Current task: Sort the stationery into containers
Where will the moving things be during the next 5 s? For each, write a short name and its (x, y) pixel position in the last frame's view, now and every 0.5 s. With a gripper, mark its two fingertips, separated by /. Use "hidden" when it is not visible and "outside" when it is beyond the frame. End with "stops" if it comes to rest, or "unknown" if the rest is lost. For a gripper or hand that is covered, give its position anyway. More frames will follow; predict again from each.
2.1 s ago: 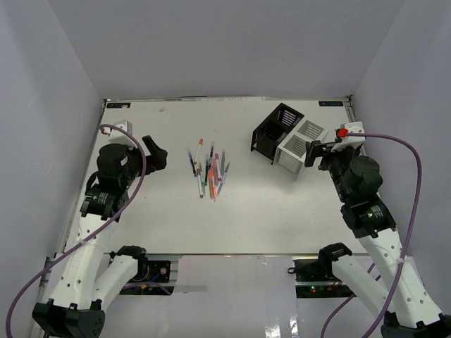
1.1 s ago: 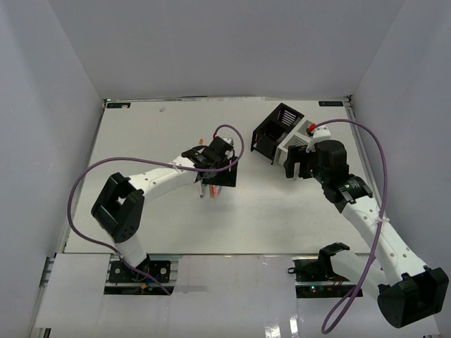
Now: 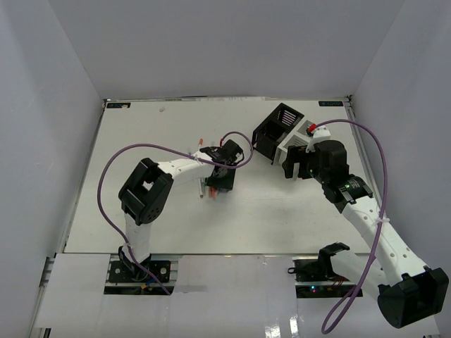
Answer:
light blue pen: (223, 179) (230, 179) (240, 170) (253, 151) (255, 153) (265, 136) (280, 116) (290, 108) (290, 117) (295, 119) (295, 119)
robot's left gripper: (217, 188)/(228, 190) (228, 191)/(229, 191) (236, 181)/(237, 181) (246, 167)/(247, 168) (252, 165)/(253, 166) (241, 158)/(256, 169) (202, 167)/(223, 168) (193, 180)/(214, 178) (194, 187)/(212, 184) (203, 185)/(212, 183) (201, 186)/(210, 185)
robot's right gripper: (283, 164)/(306, 161) (282, 164)/(304, 161) (271, 153)/(294, 150) (258, 142)/(274, 140) (256, 143)/(264, 143) (261, 140)/(262, 139) (287, 95)/(289, 94) (290, 94)/(292, 94) (284, 104)/(296, 103) (291, 105)/(316, 104) (295, 135)/(320, 134)

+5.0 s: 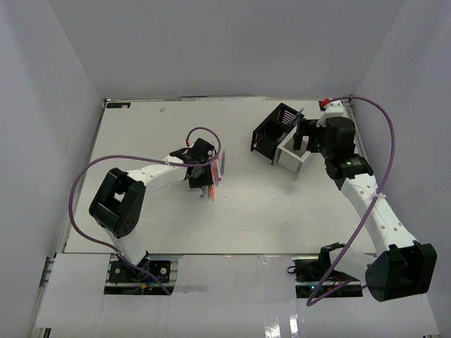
pale green pen: (202, 178) (202, 178) (202, 178) (202, 178) (215, 158) (232, 147) (241, 146) (258, 129) (293, 98) (291, 114) (294, 118)
robot's left gripper: (201, 186)/(210, 185) (202, 186)/(208, 185) (200, 188)/(205, 188) (202, 188)/(203, 188) (211, 163)/(213, 164) (227, 163)/(228, 164) (230, 161)/(231, 162) (212, 157)/(231, 166) (200, 179)/(221, 179) (200, 189)/(221, 187) (210, 188)/(220, 186)
robot's right gripper: (295, 135)/(320, 134) (295, 139)/(320, 138) (294, 141)/(319, 140) (293, 141)/(318, 140) (261, 138)/(280, 131) (232, 138)/(245, 133) (233, 139)/(234, 139) (262, 113)/(264, 112) (292, 89)/(294, 89) (285, 101)/(295, 101) (294, 99)/(319, 99)

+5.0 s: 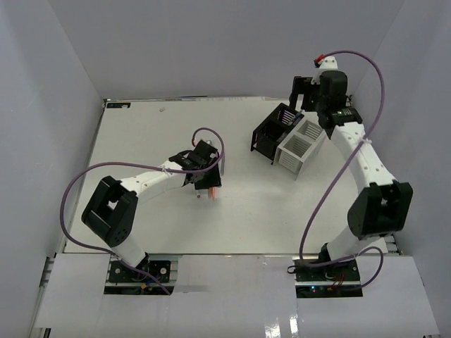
thin orange pen: (213, 184) (213, 184) (213, 184) (214, 174) (220, 154) (227, 157) (244, 142) (287, 109) (290, 109) (292, 118) (292, 120)
robot's left gripper: (209, 187)/(220, 185) (212, 191)/(217, 190) (212, 192)/(215, 192) (211, 193)/(211, 193) (217, 167)/(217, 168) (224, 167)/(225, 167) (219, 159)/(228, 166) (191, 173)/(213, 172) (184, 187)/(206, 183) (186, 195)/(202, 191) (191, 194)/(201, 192)
robot's right gripper: (291, 98)/(315, 98) (295, 126)/(319, 126) (291, 134)/(315, 133) (285, 136)/(308, 134) (240, 142)/(257, 137) (224, 141)/(234, 138) (229, 139)/(230, 138) (289, 95)/(291, 95) (289, 98)/(293, 98) (283, 102)/(304, 102) (288, 114)/(312, 113)

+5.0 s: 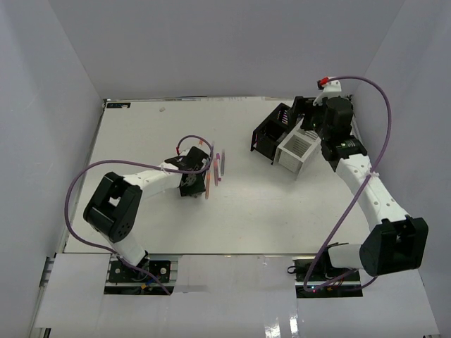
white marker with brown cap: (195, 184) (197, 183) (206, 165) (225, 163) (225, 160) (243, 150) (307, 125) (312, 134) (315, 134) (315, 134) hidden
robot's left gripper: (191, 194)/(201, 192) (196, 191)/(198, 191) (204, 175)/(205, 175) (219, 173)/(220, 174) (221, 166)/(222, 167) (214, 158)/(228, 169) (195, 166)/(215, 169) (189, 164)/(209, 163) (191, 156)/(209, 155) (191, 153)/(205, 153) (193, 156)/(202, 156)
robot's right gripper: (288, 111)/(312, 111) (285, 131)/(308, 129) (247, 144)/(264, 138) (220, 145)/(234, 141) (221, 150)/(229, 148) (233, 143)/(235, 142) (313, 113)/(316, 114) (313, 125)/(319, 126) (309, 118)/(332, 122) (306, 126)/(329, 128) (302, 133)/(326, 134)

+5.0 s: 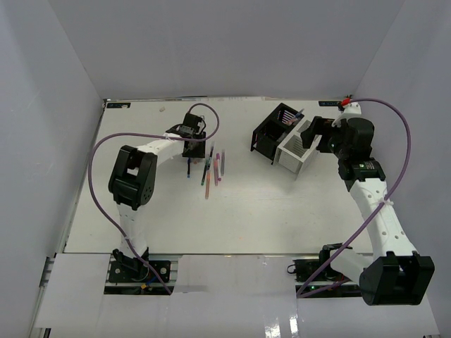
white marker with orange cap: (198, 151) (199, 150) (207, 144) (226, 146) (228, 145) (259, 137) (311, 123) (313, 131) (305, 134) stops
robot's left gripper: (193, 156)/(202, 156) (198, 157)/(199, 157) (205, 149)/(206, 149) (221, 154)/(222, 155) (224, 151)/(225, 153) (218, 150)/(230, 160) (205, 162)/(225, 165) (204, 175)/(224, 172) (213, 173)/(225, 170) (217, 177)/(222, 176) (216, 176)/(221, 175)
robot's right gripper: (302, 133)/(325, 135) (300, 135)/(323, 136) (270, 136)/(289, 133) (232, 132)/(247, 130) (228, 136)/(234, 135) (240, 138)/(242, 138) (314, 111)/(318, 111) (315, 122)/(321, 124) (314, 119)/(336, 125) (309, 135)/(332, 141) (307, 136)/(329, 141)

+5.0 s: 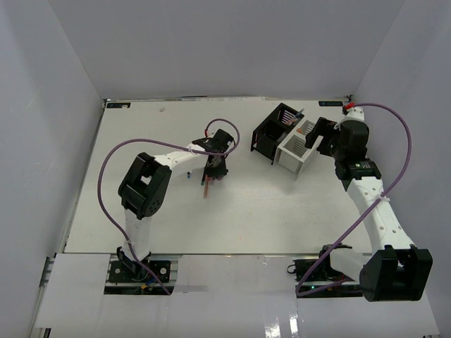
white marker with pink cap: (218, 167) (217, 166) (220, 147) (226, 152) (242, 145) (290, 127) (312, 131) (314, 137) (314, 137) (314, 137) hidden
robot's left gripper: (216, 176)/(221, 175) (216, 177)/(218, 176) (217, 160)/(219, 160) (223, 159)/(224, 160) (225, 157)/(226, 159) (203, 157)/(223, 164) (188, 174)/(209, 172) (192, 186)/(208, 184) (203, 190)/(214, 189) (207, 190)/(208, 189) (207, 178)/(209, 178)
robot's right gripper: (308, 136)/(330, 141) (302, 135)/(324, 140) (262, 129)/(279, 126) (228, 139)/(240, 135) (229, 143)/(230, 143) (288, 119)/(291, 119) (312, 122)/(315, 122) (306, 119)/(328, 122) (307, 119)/(331, 122) (303, 124)/(326, 127) (273, 128)/(292, 125)

